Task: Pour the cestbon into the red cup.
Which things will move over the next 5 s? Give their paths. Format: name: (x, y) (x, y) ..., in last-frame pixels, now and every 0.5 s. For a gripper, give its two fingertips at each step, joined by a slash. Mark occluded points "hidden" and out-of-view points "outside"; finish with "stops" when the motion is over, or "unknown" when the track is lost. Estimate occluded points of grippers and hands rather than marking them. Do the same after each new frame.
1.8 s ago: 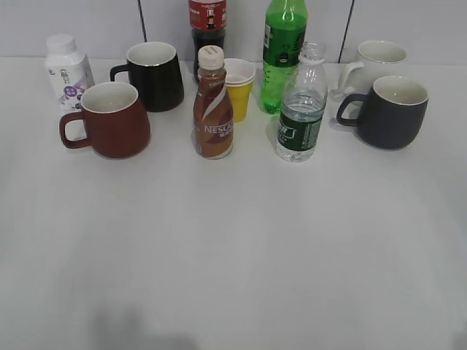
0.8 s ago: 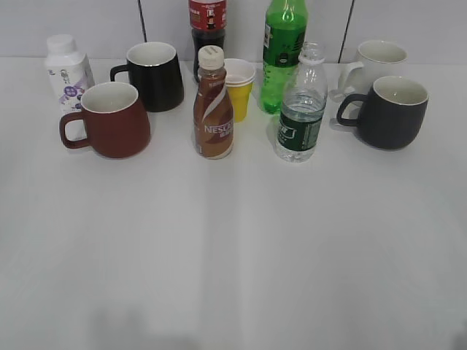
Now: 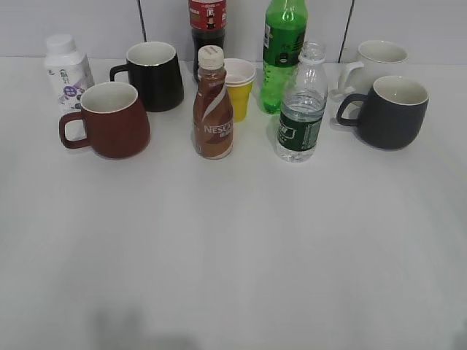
robot's left gripper: outside outside outside outside/(1, 106) (14, 130)/(36, 131) (45, 125)/(70, 127) (58, 130)/(76, 131) (59, 126)/(77, 128) (63, 124)/(80, 125) (81, 114)/(86, 115) (73, 111)/(78, 112)
robot's right gripper: outside outside outside outside (444, 73)/outside (437, 75)/outside (438, 74)/outside (438, 74)/outside (438, 74)/outside (430, 84)/outside (339, 116)/(372, 100)

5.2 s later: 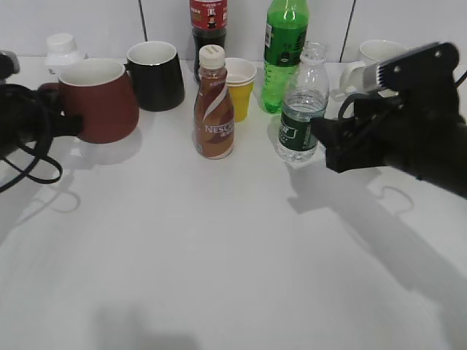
red mug: (95, 101) (71, 85) (53, 81) (107, 110) (179, 149) (209, 171) (233, 189) stops
clear Cestbon water bottle: (302, 106) (302, 106) (302, 104) (307, 98) (302, 88) (297, 102) (293, 115) (295, 109) (293, 105) (294, 100) (294, 96)
robot's left gripper: (58, 96)/(63, 96) (25, 65)/(31, 66) (12, 66)/(18, 68) (66, 85)/(71, 88) (145, 121)/(149, 124) (196, 152)/(200, 155) (203, 152)/(207, 156) (204, 150)/(208, 153) stops
robot's right gripper: (317, 125)/(353, 109) (289, 126)/(324, 116) (272, 116)/(305, 108) (282, 110)/(308, 106) (280, 109)/(306, 89) (261, 131)/(274, 97) (274, 122)/(280, 86) (281, 113)/(285, 78) (283, 103)/(284, 69) (286, 97)/(284, 64) (288, 91)/(286, 58)

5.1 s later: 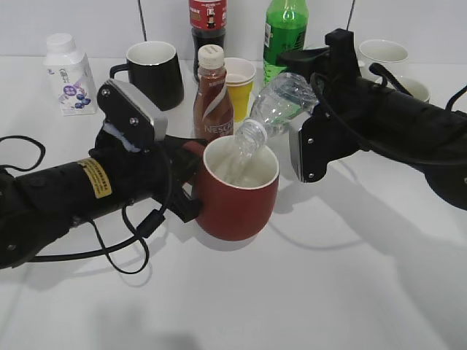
red mug: (233, 187) (233, 188) (233, 188) (232, 182) (215, 162) (161, 136) (120, 116) (112, 112) (118, 116) (125, 119) (125, 120)
clear Cestbon water bottle: (294, 96) (294, 88) (297, 84) (298, 82) (297, 68) (311, 37) (321, 41) (321, 55) (315, 74) (309, 93) (307, 97)
robot's left gripper: (205, 148)/(208, 151) (204, 149)/(208, 152) (205, 149)/(208, 152) (203, 146)/(207, 149) (192, 122)/(196, 125) (105, 116)/(110, 117) (56, 98)/(61, 98) (86, 112)/(90, 112) (74, 114)/(94, 116) (69, 112)/(93, 115) (53, 99)/(78, 100)
robot's right gripper: (288, 90)/(286, 57) (291, 81)/(289, 48) (293, 78)/(291, 44) (291, 83)/(294, 48) (271, 78)/(290, 42) (286, 23)/(319, 3) (298, 50)/(330, 36) (297, 60)/(328, 47) (296, 69)/(326, 56) (285, 109)/(312, 102) (277, 114)/(313, 106)

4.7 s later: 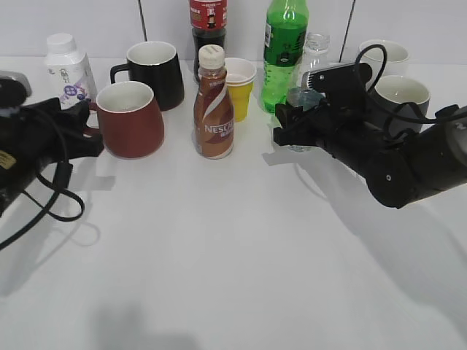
robot's left gripper: (60, 107)/(84, 109) (52, 98)/(76, 99) (34, 107)/(59, 105) outside outside outside outside outside outside stops
robot's right gripper: (281, 110)/(307, 104) (281, 121)/(318, 113) (305, 164)/(343, 155) (374, 212)/(417, 198) outside outside outside outside outside outside outside

